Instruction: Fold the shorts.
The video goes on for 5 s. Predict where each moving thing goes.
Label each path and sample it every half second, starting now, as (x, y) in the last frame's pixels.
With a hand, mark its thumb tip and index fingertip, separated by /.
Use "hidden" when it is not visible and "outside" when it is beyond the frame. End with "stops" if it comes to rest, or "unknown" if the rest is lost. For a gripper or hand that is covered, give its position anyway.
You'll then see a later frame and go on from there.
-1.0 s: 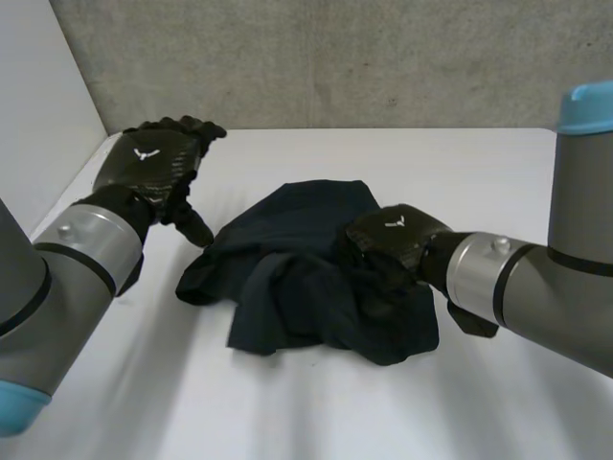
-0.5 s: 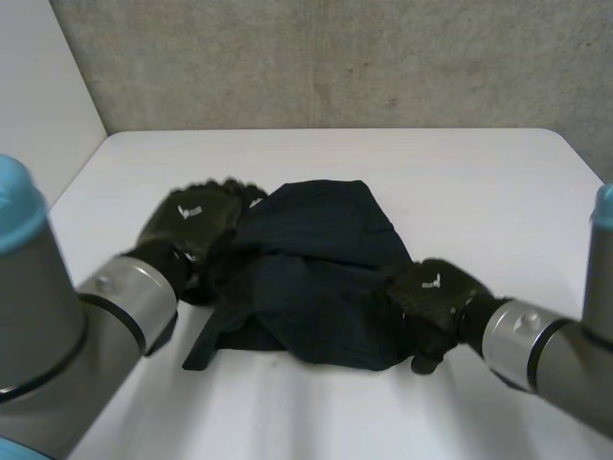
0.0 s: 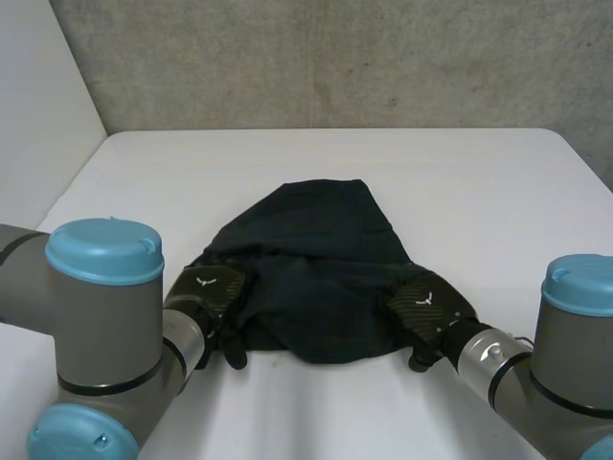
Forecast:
dark shorts: (308, 278) (301, 268) (321, 242) (341, 216) (327, 197) (298, 198) (303, 260) (295, 307) (298, 300) (301, 293) (305, 286)
left robot hand: (239, 363)/(247, 297) (222, 295)/(228, 268) (227, 207)/(234, 182) (233, 119)/(239, 97) (222, 134)/(228, 113) (202, 226)/(210, 204) (194, 319)/(214, 279) (204, 259)/(230, 174) (201, 307)/(227, 239) (199, 356)/(223, 304) (196, 404)/(220, 369)
right robot hand: (416, 366)/(388, 321) (423, 295)/(402, 268) (425, 210)/(407, 184) (427, 125)/(412, 99) (420, 142)/(403, 117) (413, 232)/(388, 209) (428, 333)/(394, 307) (454, 381)/(412, 355) (454, 358)/(418, 329) (454, 335)/(423, 303) (454, 311)/(429, 278)

